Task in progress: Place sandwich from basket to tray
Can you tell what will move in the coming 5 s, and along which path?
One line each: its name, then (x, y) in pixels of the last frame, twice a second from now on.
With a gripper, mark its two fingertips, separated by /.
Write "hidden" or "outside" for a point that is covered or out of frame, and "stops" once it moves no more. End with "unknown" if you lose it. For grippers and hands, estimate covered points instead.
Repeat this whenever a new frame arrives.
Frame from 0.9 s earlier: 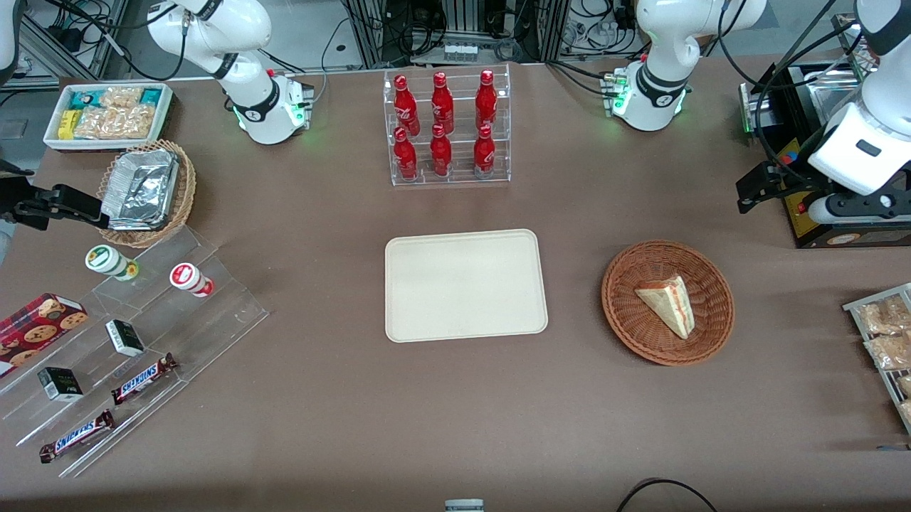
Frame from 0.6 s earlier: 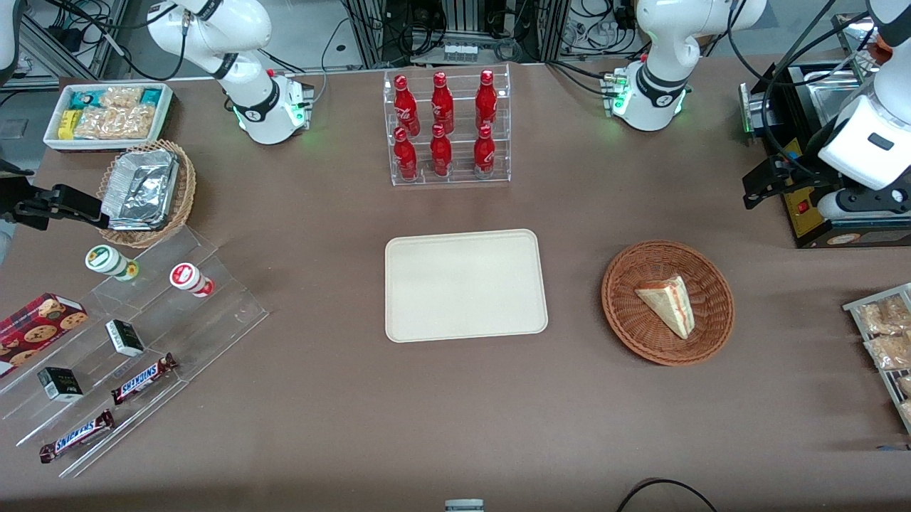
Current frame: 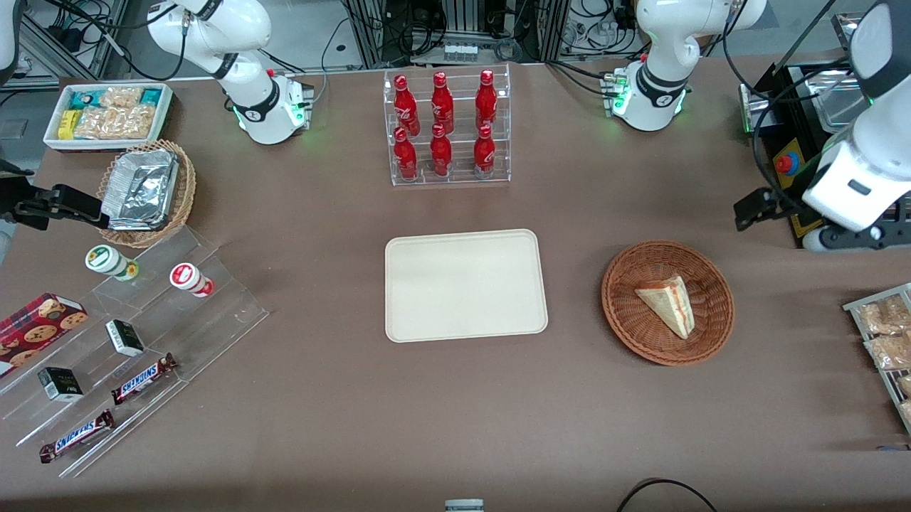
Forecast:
triangular sandwich: (669, 304) (669, 304) (669, 304) (669, 304) (669, 304) (675, 304) (648, 299) (558, 292) (474, 289) (460, 288) (460, 287)
gripper: (739, 226)/(797, 221) (702, 276)/(744, 257) (673, 293)/(701, 267) (663, 295)/(687, 269) (659, 298)/(680, 274) (667, 299)/(674, 290) (672, 281)/(677, 277) (548, 266)/(555, 263) (466, 265)/(472, 264) (458, 270)/(465, 269) (440, 271)/(473, 267)

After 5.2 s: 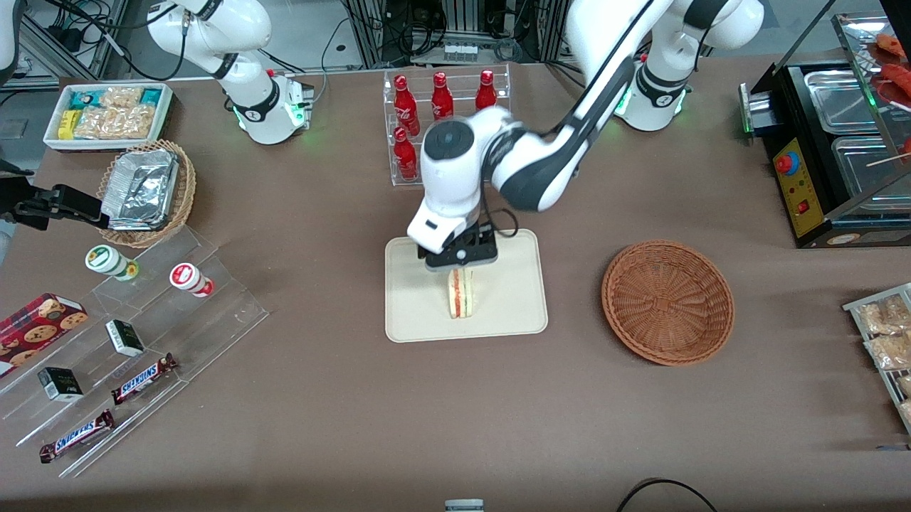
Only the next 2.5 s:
gripper: (437, 263)/(478, 256) (505, 242)/(553, 226) (616, 218)/(673, 206) (709, 191)/(769, 187) (760, 192)/(820, 190) (781, 208)/(843, 207)

